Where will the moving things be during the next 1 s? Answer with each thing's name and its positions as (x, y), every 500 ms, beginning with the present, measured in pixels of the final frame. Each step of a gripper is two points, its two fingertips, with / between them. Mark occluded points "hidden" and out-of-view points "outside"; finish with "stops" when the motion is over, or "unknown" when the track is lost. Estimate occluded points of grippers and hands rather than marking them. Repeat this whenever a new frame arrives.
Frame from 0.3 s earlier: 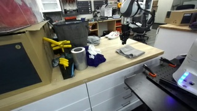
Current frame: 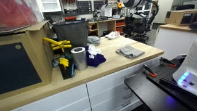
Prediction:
gripper: (129, 37)/(126, 38) (134, 27)/(129, 28) (136, 20)/(130, 20)

